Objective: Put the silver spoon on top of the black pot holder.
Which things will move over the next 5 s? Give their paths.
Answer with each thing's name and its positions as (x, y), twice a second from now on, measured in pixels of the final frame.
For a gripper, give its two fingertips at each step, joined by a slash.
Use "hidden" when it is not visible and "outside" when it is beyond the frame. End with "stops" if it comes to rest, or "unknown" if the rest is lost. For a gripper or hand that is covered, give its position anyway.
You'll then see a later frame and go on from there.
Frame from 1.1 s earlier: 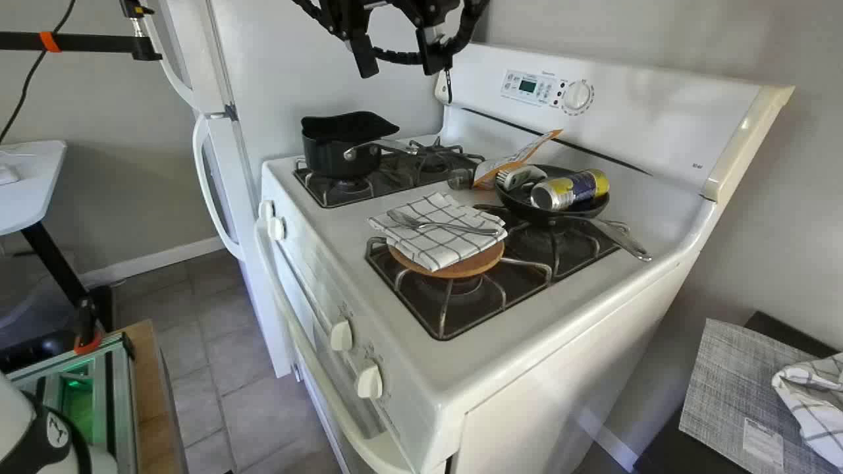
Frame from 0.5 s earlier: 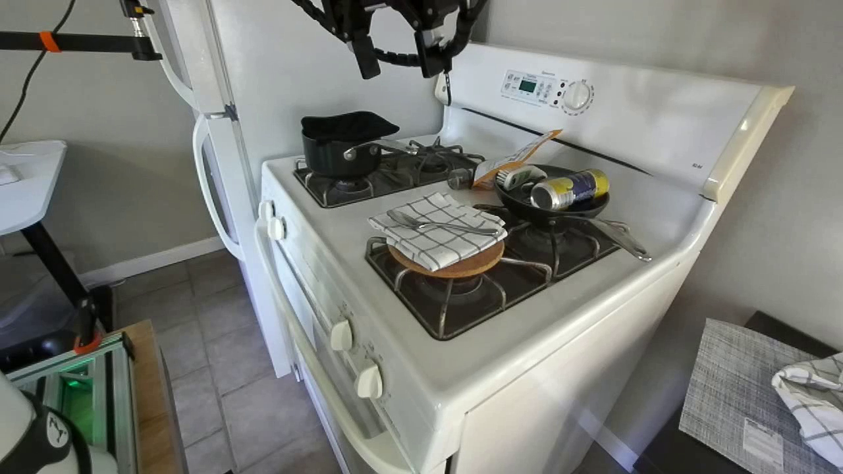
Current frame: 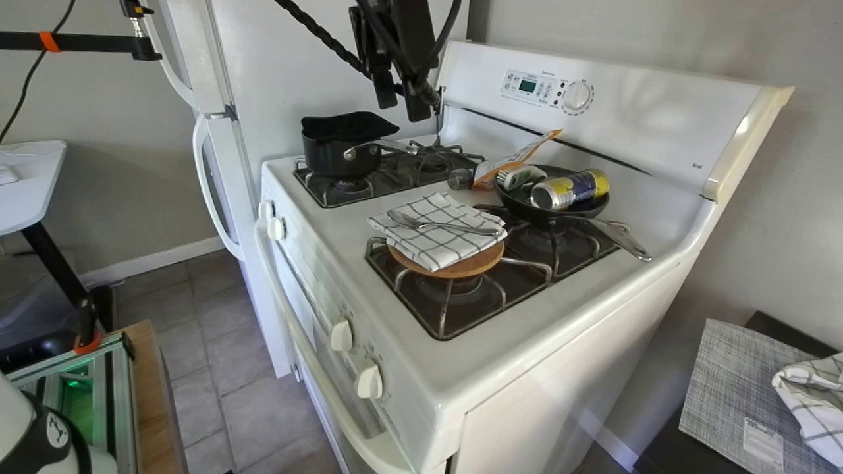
silver spoon: (439, 224) (439, 224) (439, 224) (439, 224) (439, 224) (439, 224) (440, 224) (440, 221) (427, 187) (402, 130) (377, 92)
gripper: (422, 120)/(391, 109) (424, 146)/(402, 129) (460, 177)/(446, 146) (440, 226)/(434, 190) (437, 232)/(433, 197) (444, 239)/(443, 219) (445, 233)/(444, 214) (437, 234)/(437, 232) (440, 207)/(440, 205) (407, 139)/(406, 138) (385, 98)/(382, 97)

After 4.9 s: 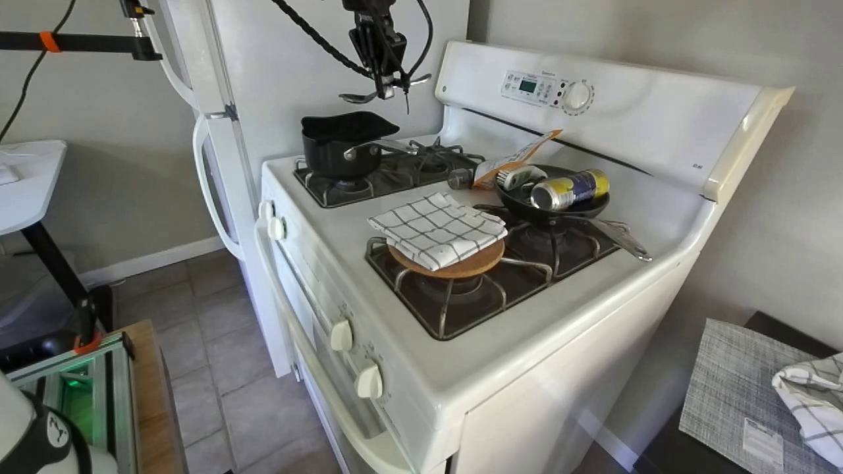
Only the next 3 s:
silver spoon: (382, 90) (342, 109) (344, 113) (349, 116) (348, 120) stops
gripper: (388, 98)/(386, 97) (349, 113)/(346, 112) (342, 115)/(339, 115) (355, 119)/(352, 118) (352, 118)/(347, 117) (369, 105)/(342, 102) (416, 60)/(380, 60)

